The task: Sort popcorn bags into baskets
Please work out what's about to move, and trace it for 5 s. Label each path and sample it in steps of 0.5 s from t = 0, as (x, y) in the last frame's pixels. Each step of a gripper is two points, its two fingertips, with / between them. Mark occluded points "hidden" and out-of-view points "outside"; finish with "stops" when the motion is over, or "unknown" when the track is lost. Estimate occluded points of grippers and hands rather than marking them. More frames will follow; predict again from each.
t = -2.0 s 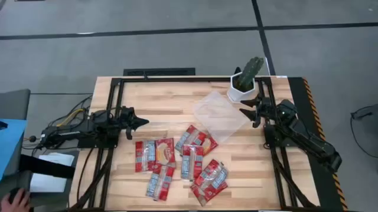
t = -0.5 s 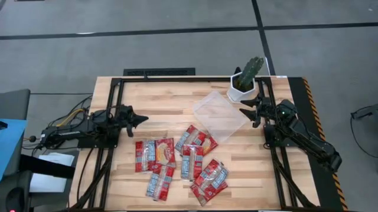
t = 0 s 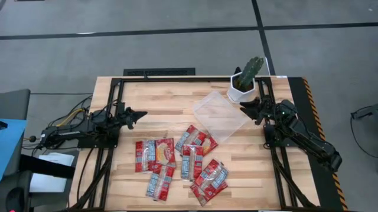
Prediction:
red popcorn bag with blue label: (211, 175) (211, 175) (211, 175) (211, 175) (211, 175) (211, 175) (211, 175) (210, 175) (207, 169) (206, 154) (215, 121)
robot's left gripper: (146, 112)/(146, 112) (144, 106)/(144, 106) (142, 103)/(142, 103) (141, 102)/(141, 102) (143, 106)/(142, 105) (144, 109)/(140, 110) (146, 112)/(143, 113) stops
robot's right gripper: (239, 108)/(239, 104) (240, 105)/(239, 105) (244, 107)/(240, 107) (250, 109)/(245, 106) (236, 159)/(238, 151) (226, 179)/(221, 168) (219, 179)/(212, 170) (215, 173)/(213, 170) (213, 167)/(213, 167) (211, 148)/(211, 148) (224, 112)/(224, 112)

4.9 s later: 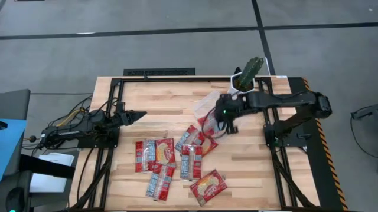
red popcorn bag with blue label: (213, 122) (224, 114) (224, 124) (226, 127) stops
red popcorn bag with yellow logo: (209, 187) (209, 187) (209, 187) (209, 187) (209, 187) (209, 187) (209, 187) (209, 187) (209, 187) (212, 185) (215, 179)
robot's right gripper: (220, 117)/(220, 117) (228, 108)/(228, 108) (228, 118)/(228, 117) (231, 122)/(230, 120) (224, 119)/(222, 112) (222, 157)/(220, 148) (221, 171)/(227, 163) (221, 175)/(228, 168) (220, 178)/(226, 172) (223, 175)/(223, 175) (225, 165)/(226, 165)

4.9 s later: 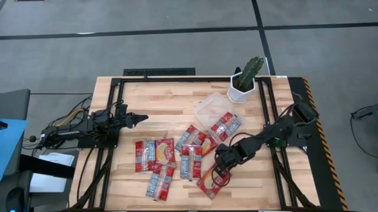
red popcorn bag with yellow logo: (214, 180) (220, 176) (219, 177) (220, 174) (221, 172) (214, 170) (211, 128) (214, 104) (212, 106) (212, 109) (213, 112)
robot's right gripper: (224, 167)/(224, 167) (229, 162)/(229, 162) (224, 169)/(231, 160) (228, 171)/(234, 164) (230, 168)/(231, 167) (220, 160)/(220, 159) (215, 117)/(215, 117) (221, 91)/(221, 91) (220, 100)/(220, 100) (217, 101)/(219, 100) (211, 109)/(215, 105)

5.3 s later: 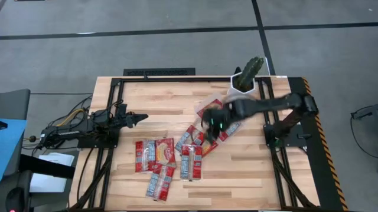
red popcorn bag with blue label: (191, 162) (191, 162) (190, 162) (188, 161) (193, 150) (206, 126) (219, 103) (214, 106) (211, 107) stops
robot's right gripper: (209, 135)/(213, 130) (197, 163)/(207, 156) (189, 169)/(199, 163) (193, 165)/(194, 165) (195, 152)/(196, 152) (221, 112)/(222, 112) (222, 107)/(223, 108) (216, 109)/(218, 109) (212, 110)/(217, 111) (211, 103)/(220, 103) (217, 103)/(226, 101)

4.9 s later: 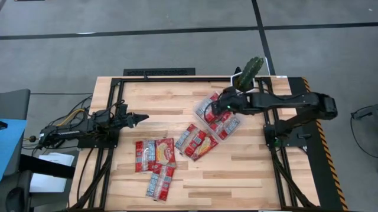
red popcorn bag with blue label: (191, 140) (191, 140) (191, 140) (191, 140) (191, 140) (191, 140) (189, 140) (186, 137) (189, 132) (191, 128) (201, 119)
robot's left gripper: (148, 115)/(148, 116) (147, 114)/(147, 114) (147, 114)/(147, 114) (148, 117)/(148, 117) (156, 121)/(159, 122) (172, 125)/(175, 126) (181, 130)/(184, 132) (182, 133)/(186, 135) (182, 134)/(186, 136) (185, 136)/(187, 137) (193, 127)/(195, 128)
robot's right gripper: (214, 105)/(223, 102) (216, 105)/(223, 102) (215, 106)/(221, 104) (208, 127)/(212, 123) (210, 156)/(215, 153) (194, 150)/(203, 149) (189, 143)/(198, 144) (189, 139)/(194, 139) (191, 139)/(191, 139) (193, 134)/(193, 134) (207, 122)/(207, 122)

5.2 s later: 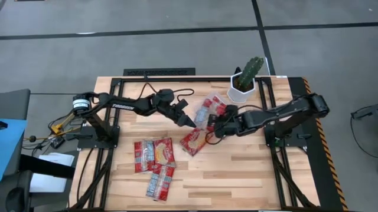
red popcorn bag with blue label: (210, 114) (224, 121) stops
red popcorn bag with yellow logo: (196, 140) (196, 140) (196, 140) (196, 140) (196, 140) (196, 140) (196, 140) (195, 139) (194, 140) (204, 122) (219, 103)
robot's left gripper: (195, 124)/(196, 125) (195, 123)/(196, 124) (195, 124)/(196, 125) (191, 129)/(193, 132) (190, 131)/(192, 134) (188, 134)/(191, 138) (188, 137)/(191, 140) (188, 138)/(191, 142) (182, 137)/(185, 141) (175, 119)/(177, 122) (169, 112)/(171, 116)
robot's right gripper: (217, 117)/(217, 117) (231, 123)/(231, 123) (229, 126)/(233, 126) (220, 128)/(229, 129) (207, 149)/(214, 153) (202, 139)/(210, 142) (199, 137)/(207, 141) (197, 140)/(202, 142) (198, 144)/(199, 144) (206, 119)/(206, 119) (222, 105)/(223, 106)

